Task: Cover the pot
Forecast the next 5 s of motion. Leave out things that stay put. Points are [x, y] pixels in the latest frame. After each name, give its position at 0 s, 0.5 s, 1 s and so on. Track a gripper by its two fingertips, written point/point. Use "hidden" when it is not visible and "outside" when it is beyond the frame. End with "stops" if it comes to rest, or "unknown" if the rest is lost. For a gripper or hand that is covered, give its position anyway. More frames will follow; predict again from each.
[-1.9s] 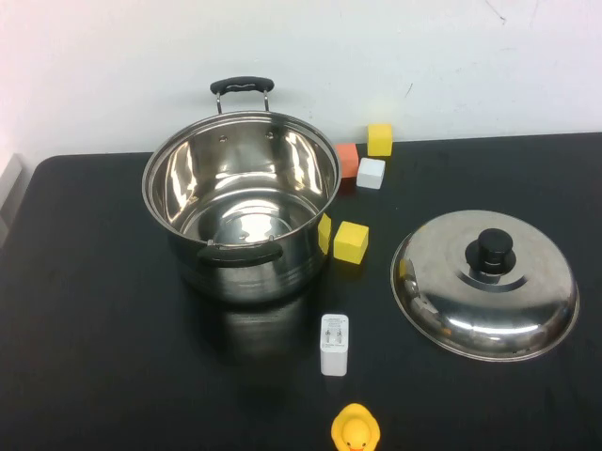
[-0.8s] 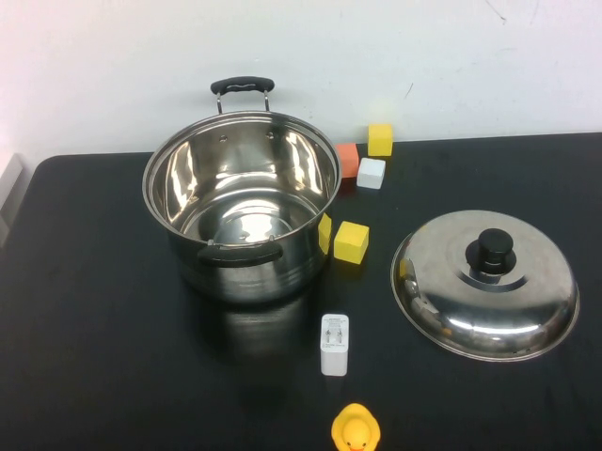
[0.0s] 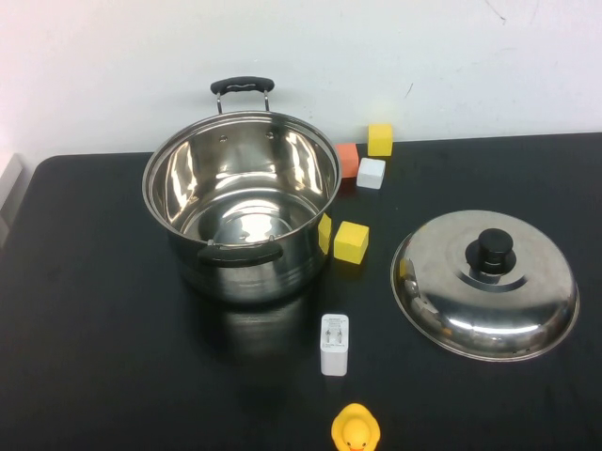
steel pot lid with black knob: [485, 285] [485, 285] [485, 285] [485, 285] [485, 285] [485, 285] [490, 286] [496, 287] [492, 206] [325, 131] [255, 147]
robot's right gripper: outside outside outside outside outside [525, 181]/[571, 177] [475, 223]/[518, 212] [472, 239]/[504, 229] [494, 142]/[526, 129] [283, 37]/[309, 22] [216, 89]/[239, 77]

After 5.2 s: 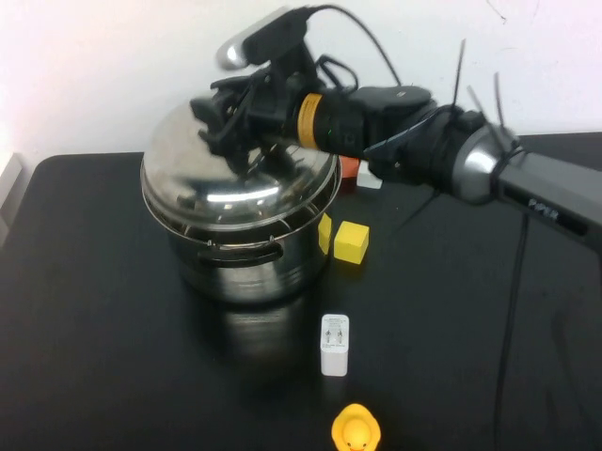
robot's right gripper: [202, 109]/[224, 94] [205, 120]/[227, 105] [209, 117]/[232, 104] [207, 128]/[229, 116] [210, 126]/[233, 113] [199, 63]/[227, 51] outside [572, 104]/[573, 103] outside outside outside

